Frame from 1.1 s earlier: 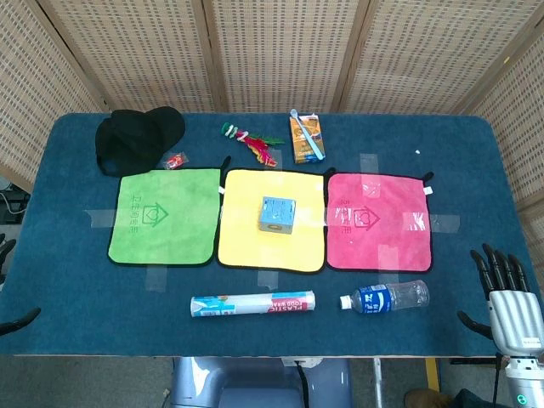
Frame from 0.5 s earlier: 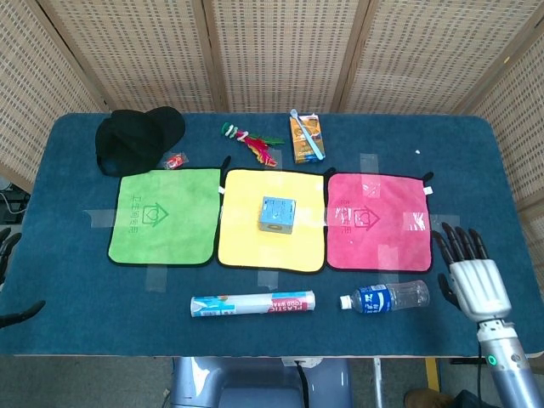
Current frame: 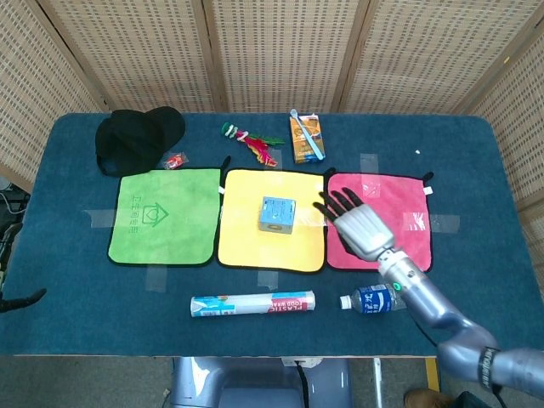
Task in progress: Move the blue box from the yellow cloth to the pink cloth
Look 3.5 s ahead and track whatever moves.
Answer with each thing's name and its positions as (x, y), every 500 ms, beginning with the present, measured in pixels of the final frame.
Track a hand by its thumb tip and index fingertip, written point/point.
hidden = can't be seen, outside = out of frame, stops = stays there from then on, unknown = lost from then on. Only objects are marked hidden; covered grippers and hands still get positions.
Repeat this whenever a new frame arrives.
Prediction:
blue box: (277, 215) (277, 215) (281, 215) (304, 214) (344, 217) (369, 224) (380, 226) (384, 225)
right robot hand: (341, 237)/(314, 204) (272, 235)/(245, 212) (265, 238)/(241, 221) (292, 235)/(273, 224) (328, 234)/(311, 223) (349, 237)/(335, 225) (359, 238)/(345, 226) (360, 236)/(338, 210)

